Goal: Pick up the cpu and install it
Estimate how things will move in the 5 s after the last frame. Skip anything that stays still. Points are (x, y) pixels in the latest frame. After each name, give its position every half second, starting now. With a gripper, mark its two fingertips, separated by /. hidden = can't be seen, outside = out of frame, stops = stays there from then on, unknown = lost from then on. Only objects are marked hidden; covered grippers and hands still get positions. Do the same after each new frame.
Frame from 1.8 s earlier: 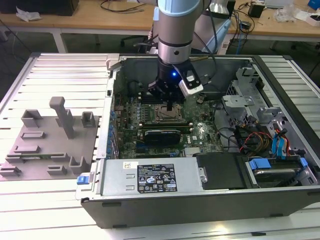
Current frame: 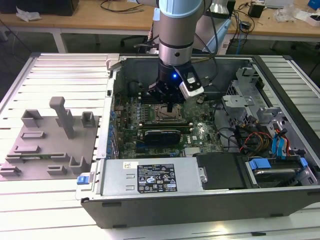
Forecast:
gripper: (169, 111)/(169, 111) (169, 111)/(169, 111) (170, 109)/(170, 109) (170, 110)/(170, 110) (171, 115)/(171, 115) (170, 117)/(170, 117) (169, 117)/(169, 117) (168, 118)/(168, 118) (166, 119)/(166, 119) (165, 121)/(165, 121) (164, 122)/(163, 122)

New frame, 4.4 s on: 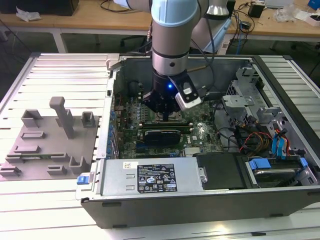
gripper: (165, 120)/(165, 120) (164, 122)/(164, 122) (161, 123)/(161, 123) (158, 123)/(158, 123) (157, 119)/(157, 120) (158, 120)/(157, 120) (158, 122)/(157, 122) (157, 122)/(157, 122) (155, 123)/(155, 123) stops

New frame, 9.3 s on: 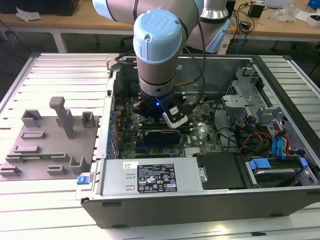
gripper: (157, 121)/(156, 121) (156, 120)/(156, 120) (155, 120)/(155, 120) (153, 121)/(152, 121) (152, 121)/(151, 121) (152, 121)/(151, 121) (152, 119)/(152, 119) (155, 120)/(155, 120) (159, 118)/(158, 118) (159, 116)/(159, 116) (162, 116)/(162, 116)

